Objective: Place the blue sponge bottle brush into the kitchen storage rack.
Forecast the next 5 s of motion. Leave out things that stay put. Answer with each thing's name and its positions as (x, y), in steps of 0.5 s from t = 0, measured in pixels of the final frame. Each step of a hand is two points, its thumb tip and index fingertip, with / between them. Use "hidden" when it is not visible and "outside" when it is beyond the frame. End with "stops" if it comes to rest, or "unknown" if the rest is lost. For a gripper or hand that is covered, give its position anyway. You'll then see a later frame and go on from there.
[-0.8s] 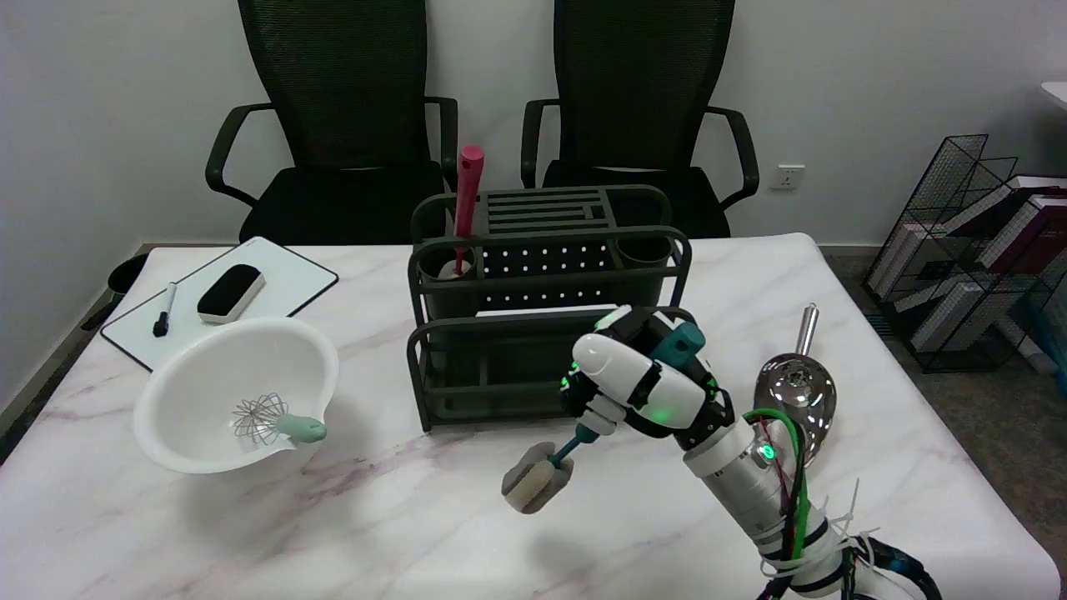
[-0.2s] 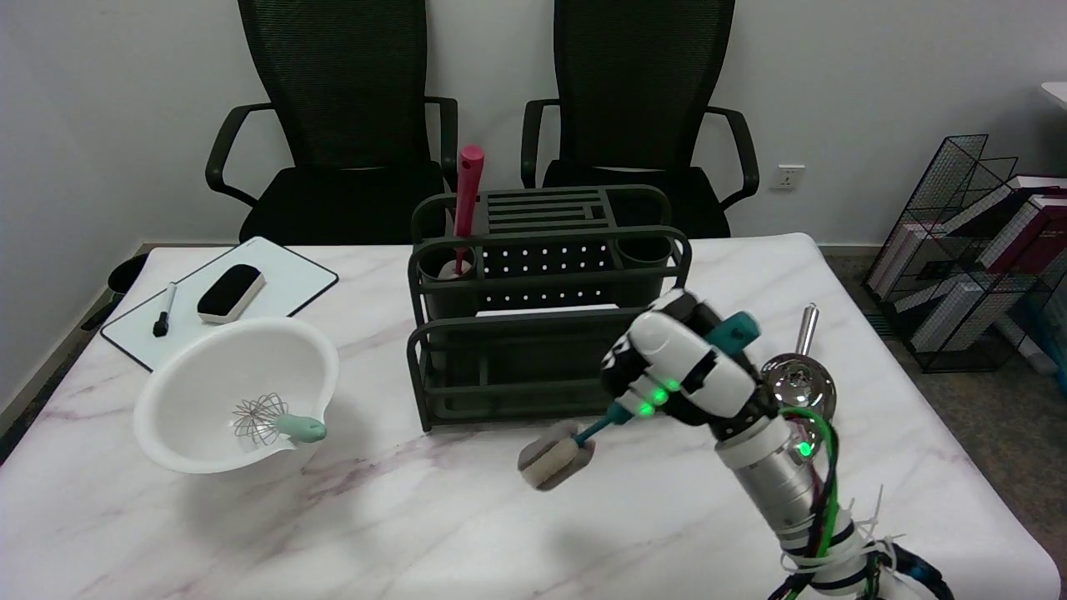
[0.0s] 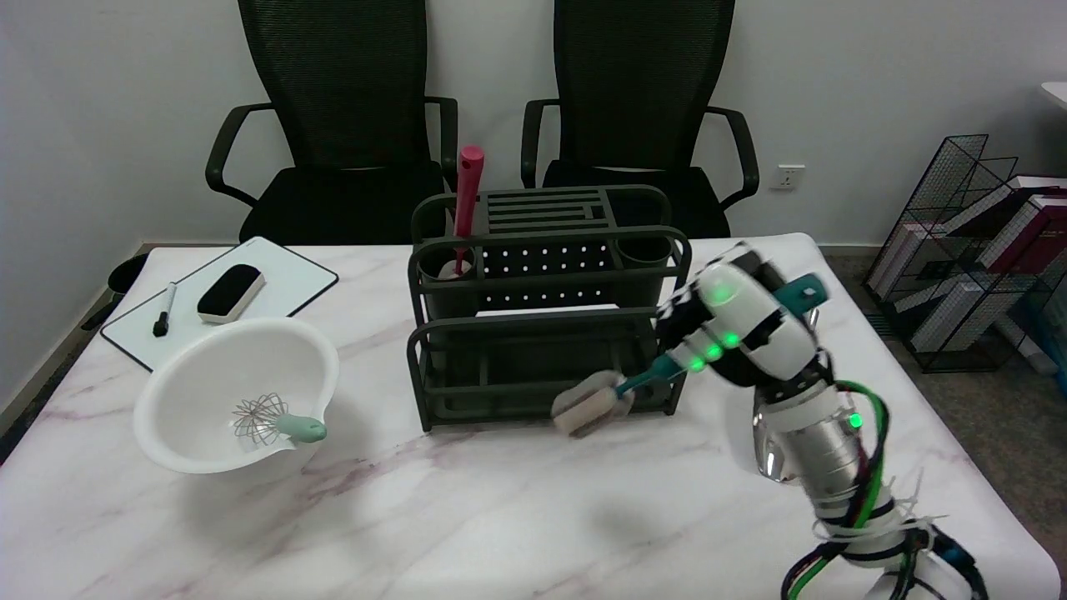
blue sponge bottle brush: (690, 353) (776, 266) (820, 144) (806, 90) (737, 89) (699, 97) (693, 108) (699, 125) (705, 142) (703, 160) (695, 179)
five-fingered robot hand: (700, 283)/(705, 275) (797, 175)/(776, 197) (834, 33)/(822, 66) (831, 1)/(829, 7) (751, 0)/(759, 0) (692, 1)/(704, 12) (666, 6)/(678, 32) (668, 29)/(682, 52) (671, 52)/(687, 72) (663, 73)/(685, 82) (647, 91)/(680, 87)

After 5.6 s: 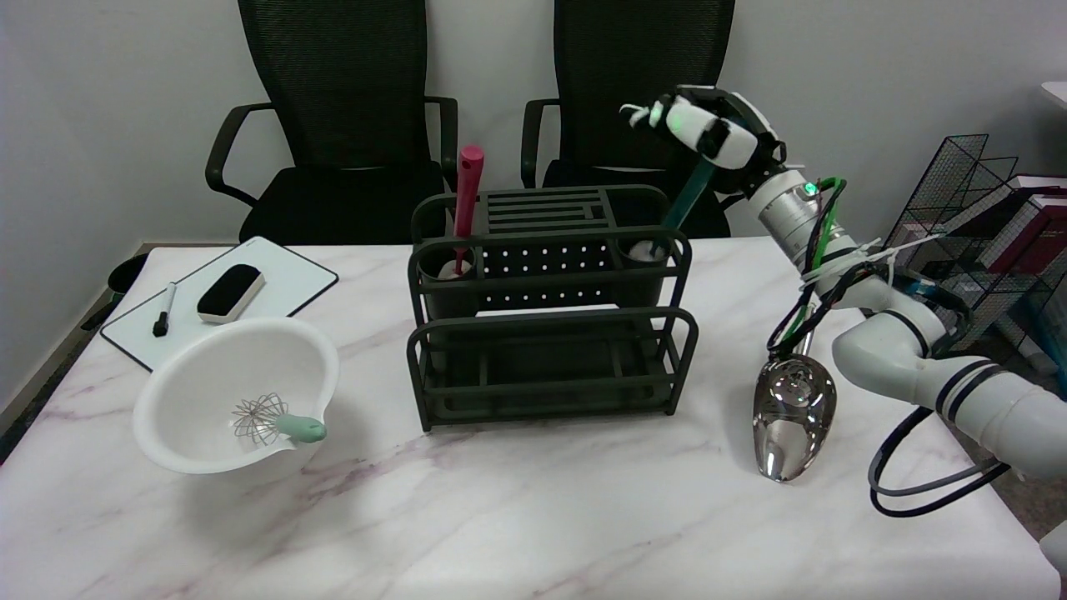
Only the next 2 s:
five-fingered robot hand: (629, 113)/(673, 92) (685, 137)/(657, 55) (788, 197)/(745, 68) (834, 236)/(787, 149) (839, 250)/(794, 225)

